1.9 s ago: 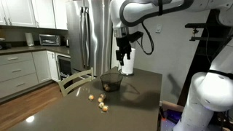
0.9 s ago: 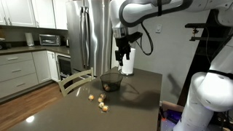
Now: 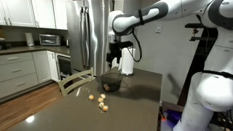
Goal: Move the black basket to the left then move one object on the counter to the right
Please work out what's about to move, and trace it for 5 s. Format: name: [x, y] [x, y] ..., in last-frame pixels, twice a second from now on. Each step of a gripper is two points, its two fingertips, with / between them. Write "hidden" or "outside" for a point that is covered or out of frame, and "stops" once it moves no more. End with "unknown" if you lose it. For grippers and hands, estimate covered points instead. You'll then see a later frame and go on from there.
black wire mesh basket: [111, 82] [111, 82] [111, 82] [111, 82] [111, 82] [111, 82] [110, 82] [109, 83] [105, 79] [100, 78] [92, 87]
wrapped orange ball: [106, 86] [106, 86] [106, 86] [106, 86] [106, 86] [106, 86] [105, 87] [104, 89] [100, 86] [94, 87] [87, 97]
wrapped orange ball: [107, 88] [107, 88] [107, 88] [107, 88] [107, 88] [107, 89] [107, 89] [110, 90] [106, 87] [101, 87] [95, 97]
gripper: [118, 63]/[111, 67] [119, 66]/[112, 68] [120, 69]/[112, 71] [121, 71]/[114, 73] [122, 74]/[115, 75] [122, 79]/[116, 79] [120, 80]/[117, 80] [118, 79]/[118, 79] [115, 75]/[114, 75] [109, 72]/[108, 72] [100, 79]/[100, 79]

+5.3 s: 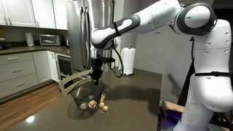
black wire mesh basket: [87, 94] [85, 105] [84, 108] stops
wrapped orange ball: [84, 106] [83, 118] [82, 121] stops
wrapped orange ball: [92, 104] [92, 115] [91, 117] stops
gripper: [97, 85]/[96, 85] [94, 93]/[93, 94] [93, 94]/[91, 96] [93, 88]/[88, 92] [96, 78]/[90, 82] [101, 76]/[94, 80] [105, 82]/[98, 85] [107, 89]/[101, 92] [108, 92]/[102, 96] [108, 93]/[102, 98] [108, 94]/[102, 98]

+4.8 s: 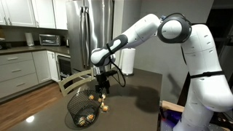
wrapped orange ball: [103, 96] [104, 96] [104, 95] [103, 88] [105, 80] [109, 78] [112, 77] [114, 77] [114, 78] [114, 83] [114, 84]
wrapped orange ball: [100, 100] [98, 103] stops
gripper: [108, 94]/[102, 98] [107, 96]/[104, 99] [106, 97]/[104, 98] [104, 91]/[103, 92] [106, 82]/[104, 82] [110, 79]/[108, 80] [113, 79]/[112, 79] [115, 79]/[113, 79] [116, 79]/[113, 80] [118, 78]/[111, 79] [117, 76]/[108, 77]

